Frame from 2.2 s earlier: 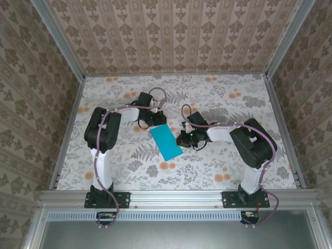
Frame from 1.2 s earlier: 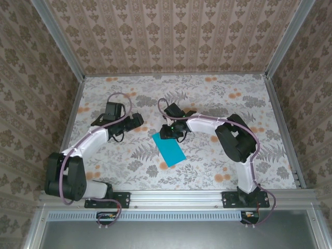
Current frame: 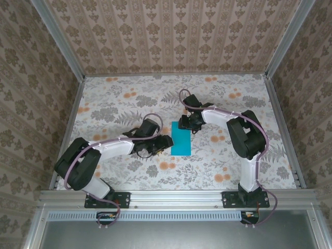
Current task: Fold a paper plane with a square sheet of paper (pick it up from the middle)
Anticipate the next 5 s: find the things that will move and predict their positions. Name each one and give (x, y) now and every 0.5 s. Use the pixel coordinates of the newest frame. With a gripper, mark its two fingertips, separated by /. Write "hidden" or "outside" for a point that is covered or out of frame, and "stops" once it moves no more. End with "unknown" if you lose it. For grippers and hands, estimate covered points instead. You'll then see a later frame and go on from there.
teal sheet of paper: (181, 139) (181, 139) (181, 139) (181, 138) (181, 138) (181, 138) (182, 138) (181, 138) (181, 138) (177, 139) (173, 139)
robot's left gripper: (163, 149)/(172, 145) (168, 152)/(175, 148) (170, 151)/(177, 148) (170, 153)/(176, 149) (171, 153)/(177, 150) (173, 152)/(180, 148) (175, 146)/(180, 143) (174, 142)/(181, 139) (175, 139)/(180, 137) (170, 140)/(171, 140) (166, 139)/(167, 139)
robot's right gripper: (181, 127)/(188, 129) (183, 127)/(189, 129) (184, 127)/(189, 129) (184, 128)/(189, 129) (184, 127)/(189, 129) (184, 128)/(189, 129) (184, 128)/(189, 129) (184, 128)/(189, 129) (183, 128)/(189, 129) (182, 129)/(187, 131) (176, 137)/(179, 138)

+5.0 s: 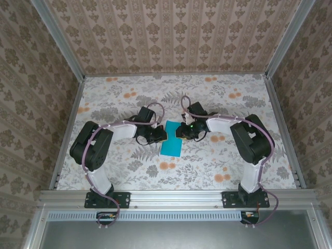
robot's left gripper: (166, 139)/(166, 139) (166, 145)/(170, 143) (169, 142)/(173, 140) (172, 141)/(177, 138) (171, 140)/(175, 138) (171, 140)/(175, 137) (171, 140)/(175, 137) (172, 140)/(175, 138) stops

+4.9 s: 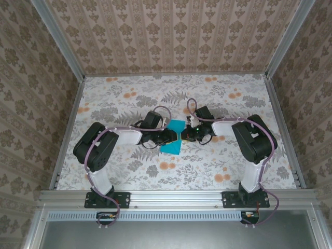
robot's left gripper: (174, 141)/(177, 139) (174, 140)/(177, 139) (174, 141)/(177, 140) (174, 142)/(177, 140) (173, 142)/(177, 141) (173, 142)/(176, 141) (173, 143)/(175, 142) (172, 142)/(175, 141) (172, 139)/(174, 138) (170, 139)/(172, 139) (164, 136)/(166, 135)

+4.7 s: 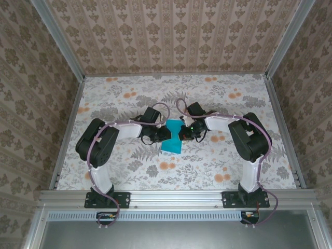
robot's left gripper: (168, 138)/(170, 138) (164, 134)/(165, 133) (169, 137)/(170, 137) (161, 135)/(162, 134) (171, 137)/(171, 137) stops
robot's right gripper: (181, 139)/(181, 139) (181, 139)/(181, 139) (181, 139)/(181, 139) (181, 139)/(181, 139) (181, 139)/(181, 139) (182, 141)/(183, 141) (176, 148)/(176, 148) (174, 145)/(174, 145) (176, 146)/(176, 146) (179, 148)/(179, 149) (188, 152)/(188, 152)

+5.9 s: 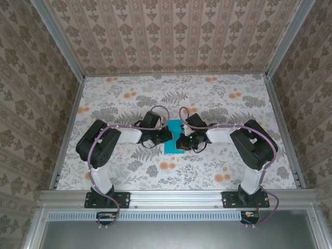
teal sheet of paper: (174, 136) (174, 136) (173, 136) (173, 136) (173, 136) (173, 135) (173, 134) (174, 134) (164, 125) (156, 126) (148, 130)
robot's left gripper: (171, 139)/(171, 139) (171, 138)/(171, 138) (166, 131)/(175, 127) (153, 135)/(167, 128) (160, 139)/(171, 132) (166, 140)/(172, 136) (170, 138)/(173, 135) (173, 136)/(173, 136) (164, 125)/(164, 125) (136, 120)/(137, 120) (144, 127)/(144, 127)
robot's right gripper: (177, 148)/(177, 148) (188, 154)/(188, 154) (184, 134)/(189, 136) (177, 133)/(182, 135) (177, 135)/(177, 135) (179, 134)/(180, 135) (179, 134)/(180, 134) (179, 130)/(185, 133) (184, 126)/(194, 128) (185, 125)/(198, 127) (191, 124)/(204, 127)

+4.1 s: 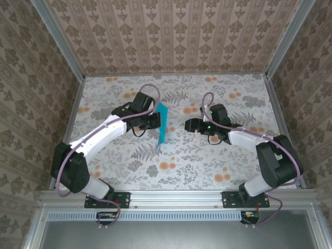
teal sheet of paper: (162, 123) (154, 127) (146, 130) (145, 132) (152, 133) (157, 134) (159, 134) (159, 134) (160, 134) (160, 133) (166, 132)
robot's left gripper: (159, 124)/(159, 124) (135, 120)/(135, 120) (147, 128)/(147, 128) (159, 135)/(162, 135) (163, 136)/(172, 138) (169, 138)/(172, 138) (170, 138)/(170, 138) (147, 142)/(158, 139) (141, 151)/(154, 145) (146, 147)/(156, 143) (157, 136)/(168, 132)
robot's right gripper: (185, 125)/(195, 127) (186, 125)/(199, 127) (193, 124)/(207, 127) (196, 123)/(210, 128) (196, 123)/(210, 128) (188, 128)/(194, 131) (175, 133)/(177, 134) stops

